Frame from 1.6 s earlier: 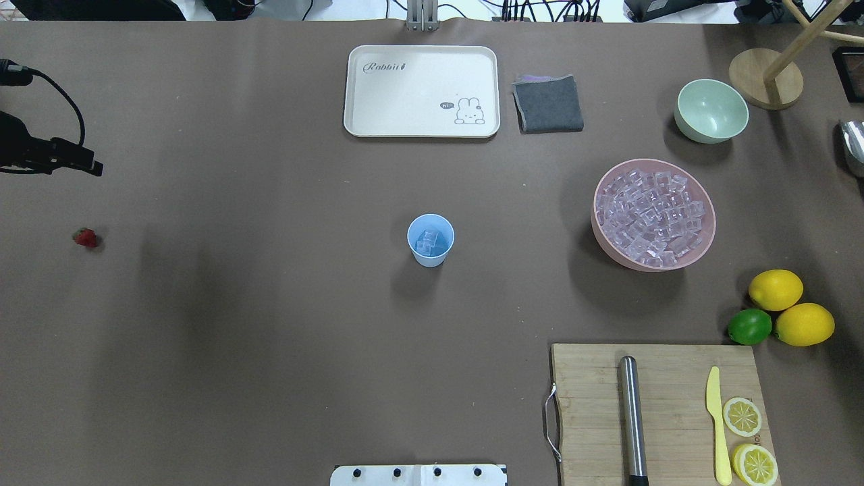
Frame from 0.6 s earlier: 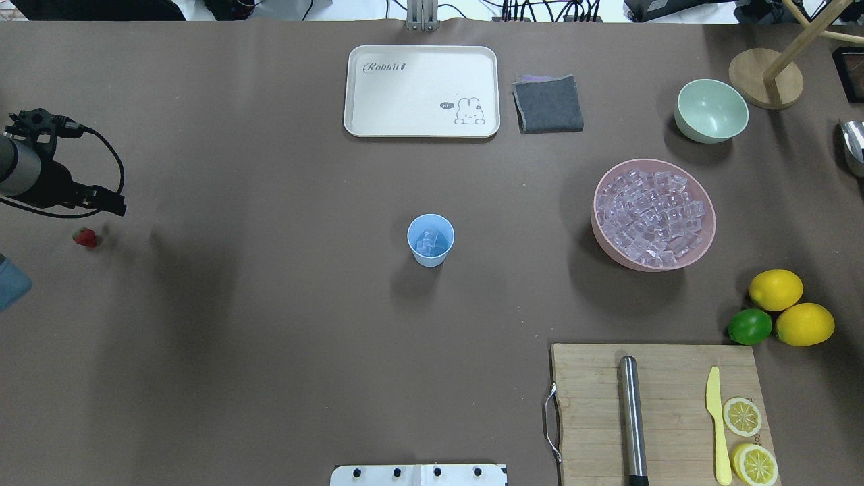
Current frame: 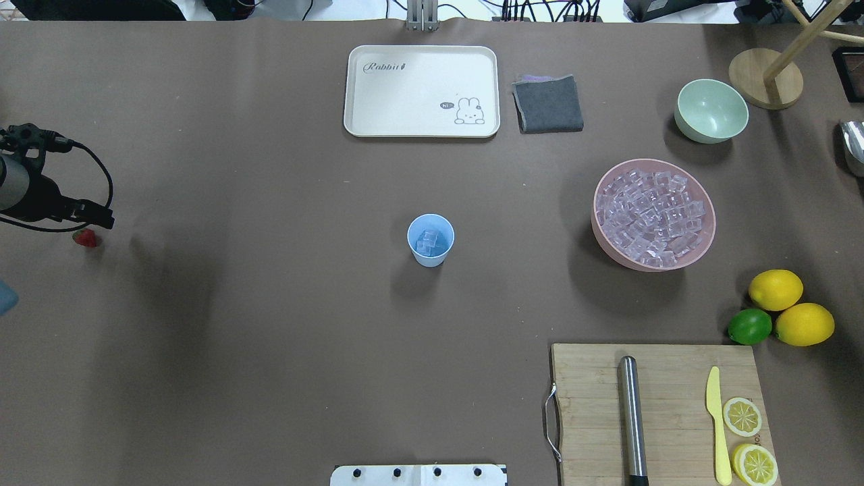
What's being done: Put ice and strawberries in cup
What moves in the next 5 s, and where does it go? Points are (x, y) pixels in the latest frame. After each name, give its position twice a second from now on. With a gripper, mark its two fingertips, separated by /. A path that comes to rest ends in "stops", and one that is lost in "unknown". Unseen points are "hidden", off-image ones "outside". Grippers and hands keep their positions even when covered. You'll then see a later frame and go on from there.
red strawberry: (85, 238) hidden hidden hidden hidden hidden (266, 171) (266, 171) hidden hidden hidden
robot's left gripper: (64, 216)/(111, 223) (62, 228)/(105, 235) (71, 237)/(108, 244) (81, 241)/(103, 245) (92, 233)/(109, 237) (135, 192)/(153, 195) (207, 164)/(226, 164) (306, 199)/(326, 197) (372, 220)/(393, 218) (407, 216)/(427, 214) (418, 212)/(437, 210)

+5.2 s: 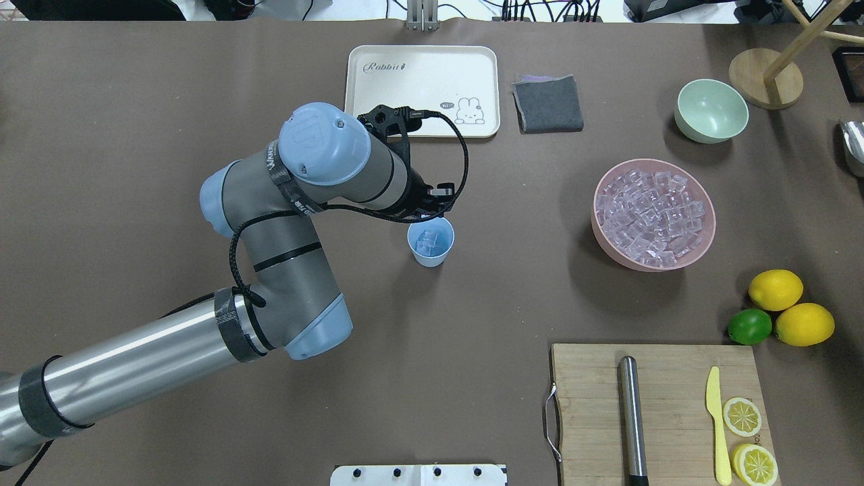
red strawberry: hidden (437, 228) (428, 244) stops
robot's left gripper: (422, 214)/(441, 212) (426, 224)/(446, 223) (410, 220)/(458, 216) (335, 182)/(385, 181) (241, 145)/(289, 149) (171, 135)/(218, 145) (101, 142)/(147, 155) (54, 167)/(100, 181) outside/(45, 192) outside/(18, 192) outside/(20, 190)

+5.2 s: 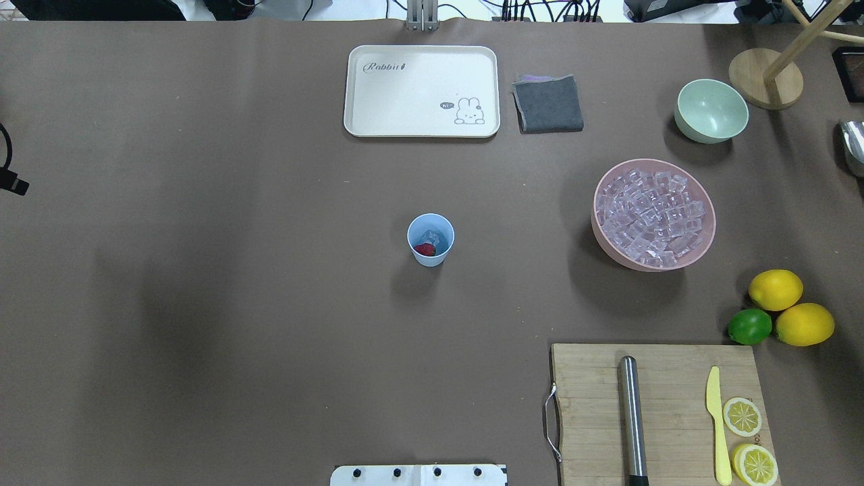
robot's left gripper: outside/(23, 189) outside/(26, 187) outside/(27, 183) outside outside outside outside stops

